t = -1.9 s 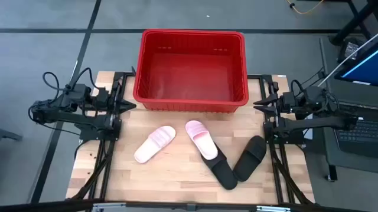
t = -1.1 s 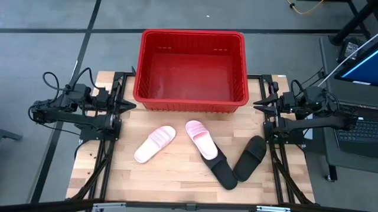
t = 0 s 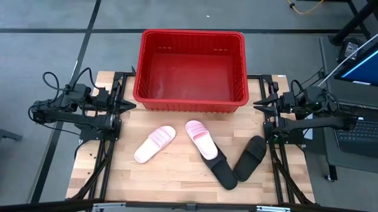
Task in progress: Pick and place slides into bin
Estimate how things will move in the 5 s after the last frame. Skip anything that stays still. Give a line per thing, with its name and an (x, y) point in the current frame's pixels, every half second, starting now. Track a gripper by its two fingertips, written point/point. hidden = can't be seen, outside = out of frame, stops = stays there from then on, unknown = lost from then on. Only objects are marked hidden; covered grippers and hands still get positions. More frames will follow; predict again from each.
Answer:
robot's left gripper: (137, 106)/(137, 107) (137, 106)/(137, 107) (137, 106)/(137, 107) (132, 99)/(132, 100) (133, 97)/(133, 98) (140, 93)/(140, 93) (144, 100)/(144, 100) (143, 106)/(143, 106) (157, 125)/(157, 125) (157, 131)/(157, 131) (157, 136)/(157, 136)
robot's right gripper: (253, 107)/(253, 104) (253, 107)/(253, 104) (254, 106)/(254, 103) (256, 104)/(256, 101) (256, 104)/(256, 101) (250, 108)/(250, 105) (245, 114)/(245, 114) (244, 122)/(244, 122) (242, 138)/(242, 138) (236, 147)/(235, 147) (229, 155)/(229, 155)

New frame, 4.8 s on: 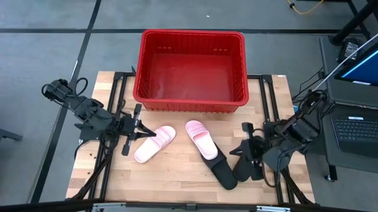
pale pink slide sandal: (155, 144) (155, 144) (155, 144) (155, 144) (155, 144) (155, 144) (155, 144) (155, 144) (152, 147) (153, 141) (161, 129)
robot's left gripper: (156, 135)/(156, 135) (158, 137)/(158, 139) (157, 135)/(155, 141) (153, 137)/(151, 141) (154, 139)/(151, 143) (155, 140)/(153, 144) (156, 137)/(154, 141) (157, 137)/(156, 138) (154, 138)/(154, 138) (153, 131)/(153, 131) (160, 120)/(160, 120)
robot's right gripper: (230, 154)/(230, 154) (228, 156)/(228, 155) (222, 153)/(222, 153) (216, 158)/(216, 157) (215, 158)/(215, 158) (215, 159)/(215, 158) (215, 159)/(215, 158) (215, 159)/(215, 158) (215, 158)/(215, 157) (215, 156)/(214, 156) (206, 144)/(206, 143)

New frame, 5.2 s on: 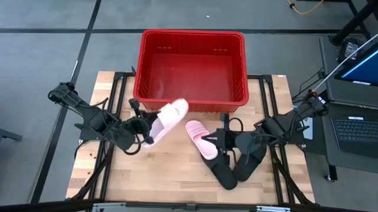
pale pink slide sandal: (165, 122) (166, 97) (164, 73) (164, 59) (165, 60) (164, 65) (163, 71) (163, 76) (162, 77) stops
robot's left gripper: (161, 112)/(161, 112) (159, 88)/(159, 88) (161, 62)/(161, 62) (159, 50)/(159, 50) (160, 54)/(160, 54) (160, 58)/(160, 58) (159, 64)/(159, 64) (161, 69)/(161, 70) (159, 70)/(159, 70) stops
robot's right gripper: (201, 138)/(201, 137) (197, 113)/(197, 113) (196, 88)/(196, 88) (197, 73)/(197, 73) (200, 69)/(200, 69) (200, 73)/(200, 73) (202, 75)/(202, 75) stops

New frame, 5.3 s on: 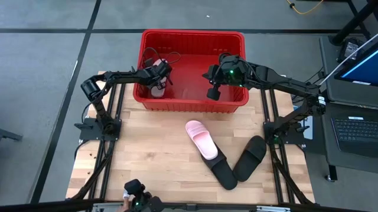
robot's left gripper: (156, 69)/(157, 72) (157, 67)/(159, 71) (151, 60)/(153, 64) (153, 66)/(153, 67) (157, 97)/(157, 97) (164, 110)/(164, 110) stops
robot's right gripper: (202, 76)/(202, 75) (202, 76)/(202, 75) (200, 79)/(200, 79) (195, 82)/(195, 82) (200, 113)/(199, 113) (203, 130)/(203, 130) (203, 137)/(203, 136) (199, 138)/(200, 134) (199, 140)/(199, 133) (199, 136)/(199, 129) (199, 136)/(199, 129)

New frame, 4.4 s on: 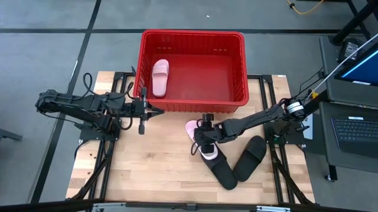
pink slide sandal: (201, 140) (201, 140) (201, 140) (201, 140) (192, 138) (185, 131) (186, 106) (185, 77) (190, 57) (182, 59) (181, 64)
robot's left gripper: (165, 112)/(165, 112) (165, 110)/(165, 111) (164, 110)/(164, 111) (164, 111)/(164, 112) (164, 112)/(164, 112) (157, 105)/(157, 105) (151, 89)/(151, 89) (151, 84)/(151, 85) (152, 69)/(152, 69) (153, 63)/(153, 63) (152, 64)/(152, 64)
robot's right gripper: (199, 135)/(199, 128) (199, 136)/(199, 129) (197, 136)/(197, 129) (197, 133)/(197, 132) (188, 129)/(188, 129) (183, 119)/(183, 119) (188, 93)/(188, 93) (187, 65)/(187, 65) (190, 47)/(191, 46) (183, 48)/(183, 48) (180, 56)/(181, 55)

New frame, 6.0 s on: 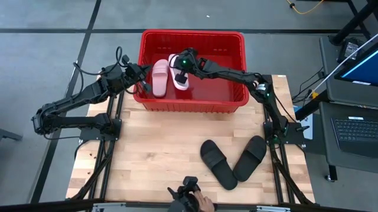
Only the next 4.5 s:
robot's right gripper: (180, 62)/(180, 61) (180, 65)/(180, 64) (180, 67)/(180, 66) (179, 69)/(179, 67) (178, 69)/(180, 66) (176, 70)/(178, 67) (172, 60)/(174, 56) (178, 59)/(178, 59) (176, 65)/(176, 65) (176, 65)/(176, 65)

